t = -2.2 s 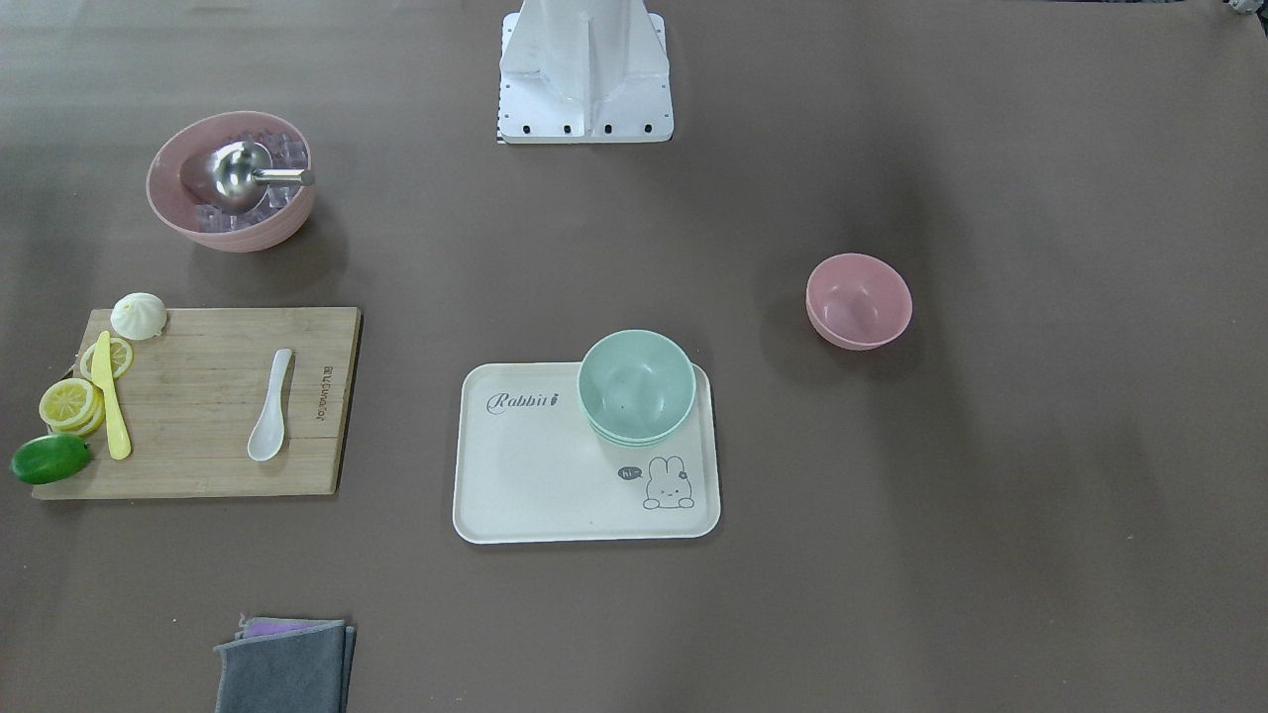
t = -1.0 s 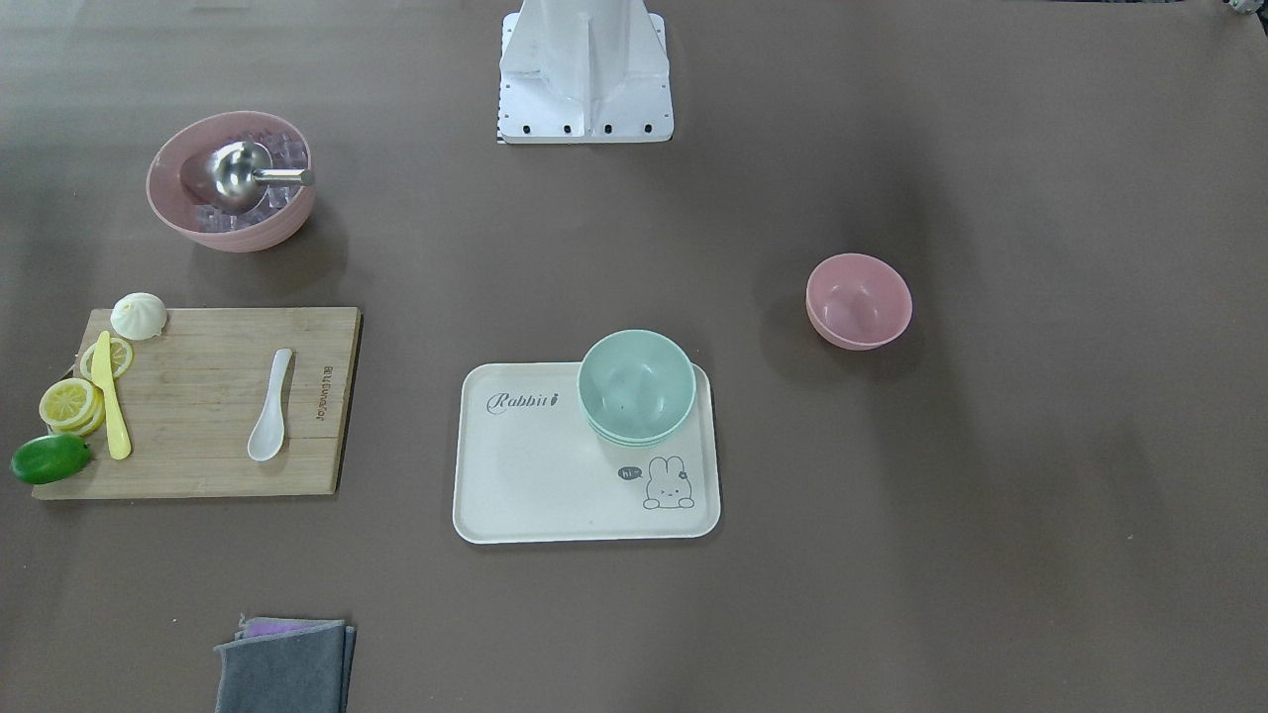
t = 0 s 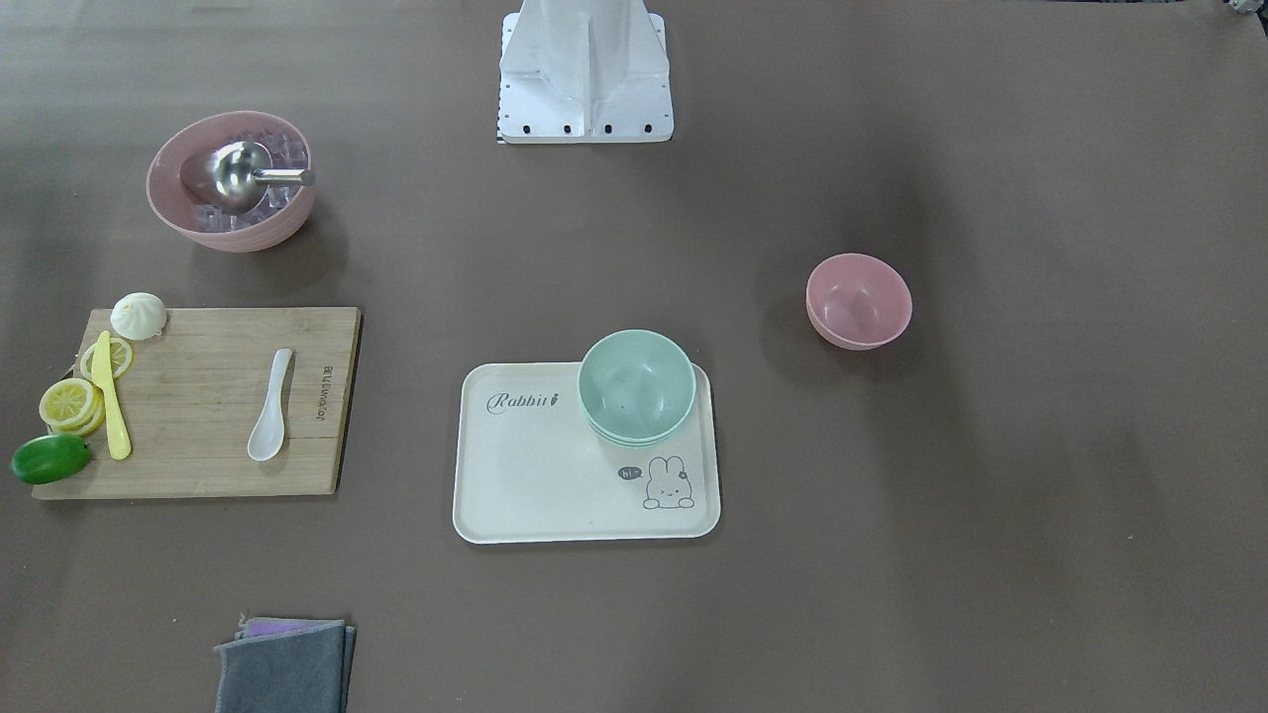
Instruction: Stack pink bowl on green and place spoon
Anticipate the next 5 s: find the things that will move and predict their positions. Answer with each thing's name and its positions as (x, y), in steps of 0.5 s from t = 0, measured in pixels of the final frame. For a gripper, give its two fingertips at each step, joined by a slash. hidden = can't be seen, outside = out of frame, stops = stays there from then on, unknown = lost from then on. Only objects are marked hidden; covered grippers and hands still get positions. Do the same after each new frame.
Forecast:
robot's left gripper: outside outside outside outside outside outside outside outside outside outside/(1201, 296) (1063, 293)/(999, 287)

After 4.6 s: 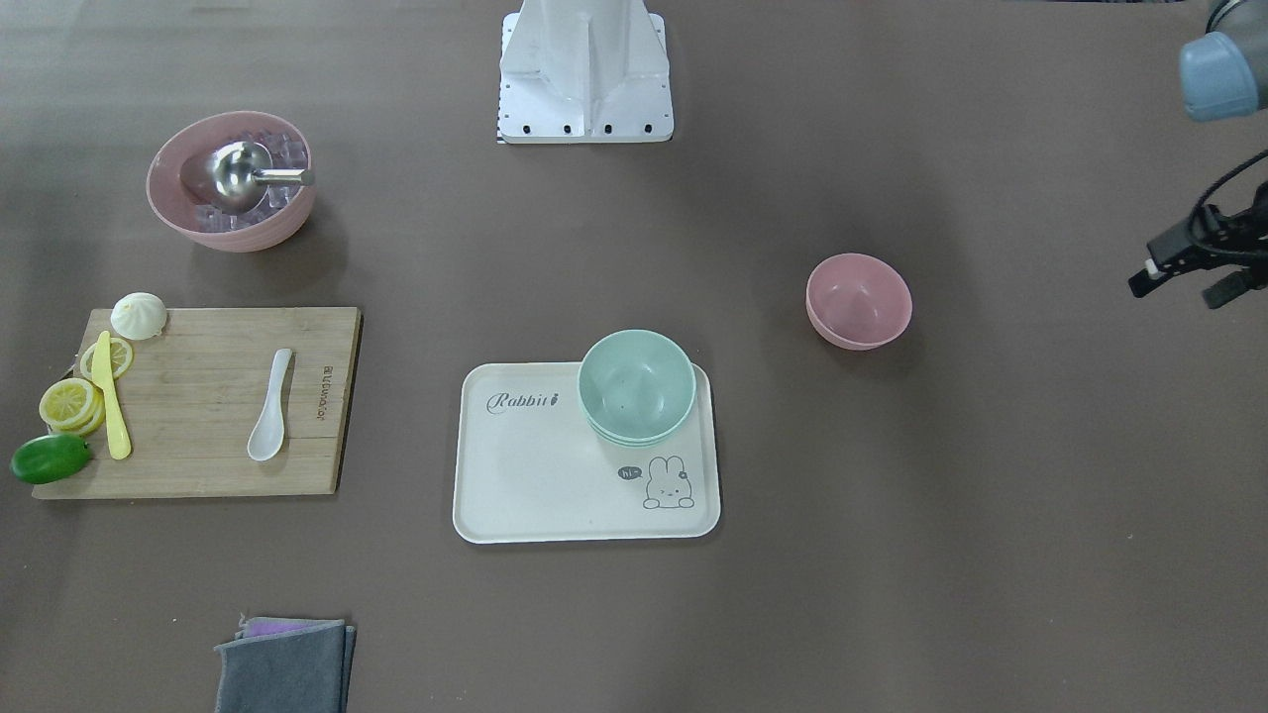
small pink bowl: (858, 301) (858, 301) (858, 300) (854, 291) (849, 281) (840, 280) (827, 283) (819, 286) (816, 288) (812, 289) (778, 296)
robot's left gripper: (1210, 303)/(1140, 292) (1014, 293)/(953, 288) (945, 303)/(890, 301) (921, 313)/(886, 312) (897, 300)/(894, 300) (912, 275)/(910, 274) (896, 286)/(893, 286) (875, 288)/(872, 288) stops
robot's right gripper: outside outside outside outside outside outside (176, 357)/(91, 358) (287, 382)/(209, 387) (299, 389)/(231, 395) (304, 389)/(252, 393) (297, 395)/(284, 396)

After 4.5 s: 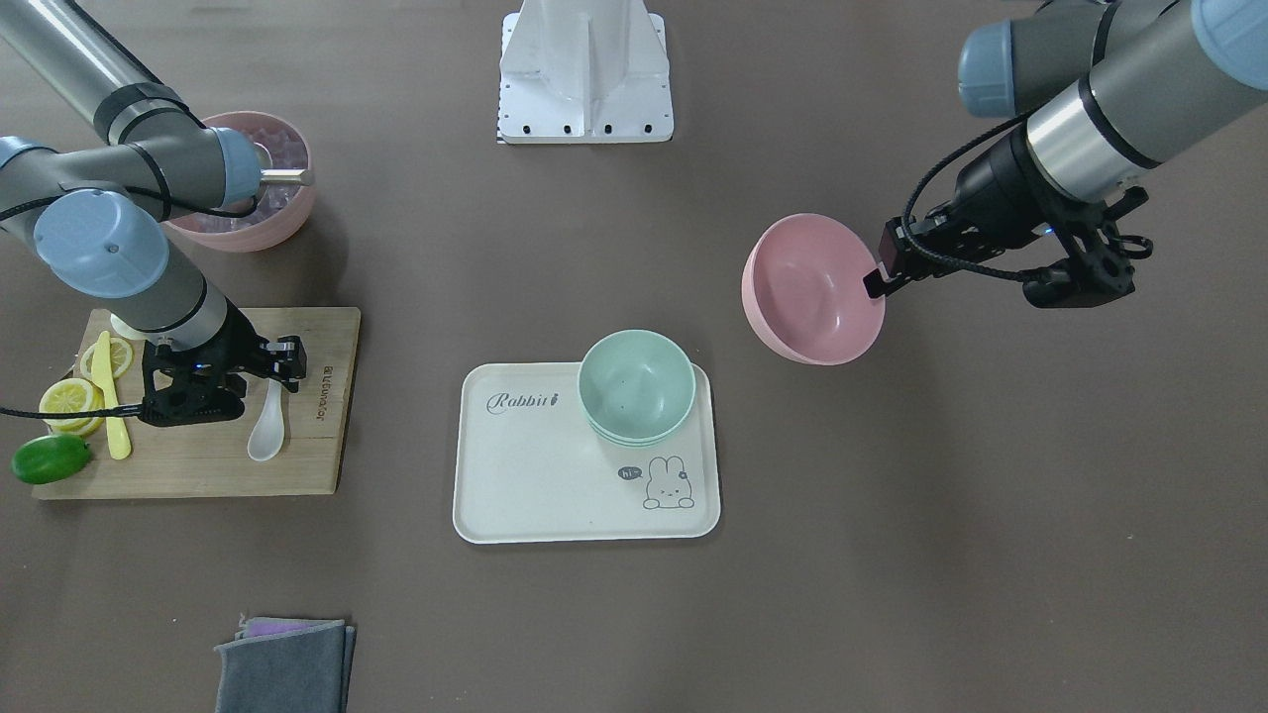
small pink bowl: (812, 289) (777, 296) (743, 304) (707, 315) (670, 340) (636, 363) (637, 369) (637, 376) stops
white soup spoon: (269, 412) (272, 421) (274, 429) (276, 437) (280, 440) (284, 444) (293, 443) (301, 442) (355, 430) (492, 395) (608, 367)
robot's left gripper: (873, 291)/(870, 291) (872, 290)/(870, 290) (844, 290)/(841, 290) (754, 326)/(751, 325) (704, 364)/(701, 364) (692, 369)/(690, 369) (693, 371)/(690, 371) (698, 371)/(681, 369) (781, 385)/(715, 377) (958, 387)/(895, 377) (986, 388)/(924, 378)
robot's right gripper: (304, 389)/(252, 393) (297, 395)/(284, 396) (300, 403)/(287, 404) (302, 411)/(288, 413) (310, 415)/(296, 417) (311, 416)/(298, 417) (315, 416)/(302, 417) (318, 415)/(304, 417) (379, 410)/(365, 411) (553, 377)/(539, 378) (640, 342)/(626, 342)

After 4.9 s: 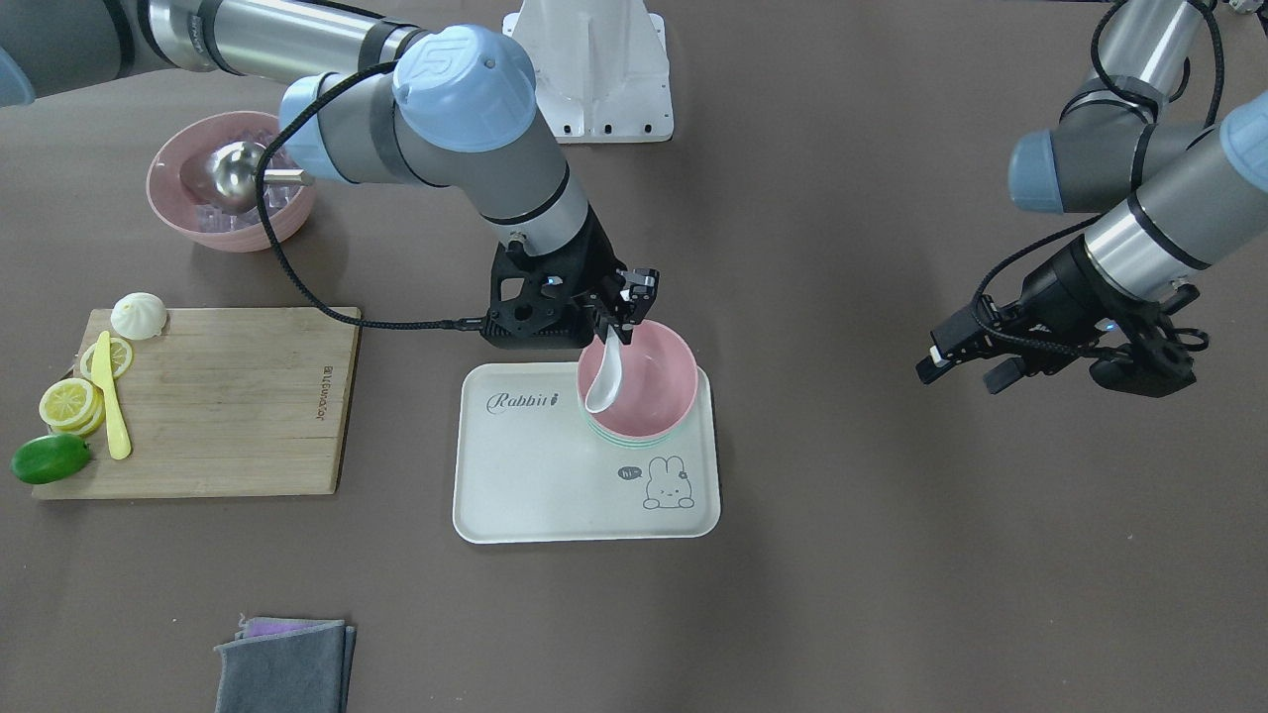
white soup spoon: (606, 366) (617, 368) (629, 369) (640, 370) stops
robot's left gripper: (985, 387)/(922, 377) (987, 389)/(926, 380) (985, 388)/(924, 379) (985, 388)/(923, 379) (997, 389)/(935, 378) (1122, 400)/(1056, 390) outside/(1215, 368) outside/(1258, 326) outside outside outside
robot's right gripper: (632, 348)/(618, 348) (652, 311)/(639, 311) (645, 305)/(630, 305) (662, 307)/(599, 308) (595, 329)/(516, 329) (323, 362)/(239, 370) (34, 358)/outside outside outside outside outside

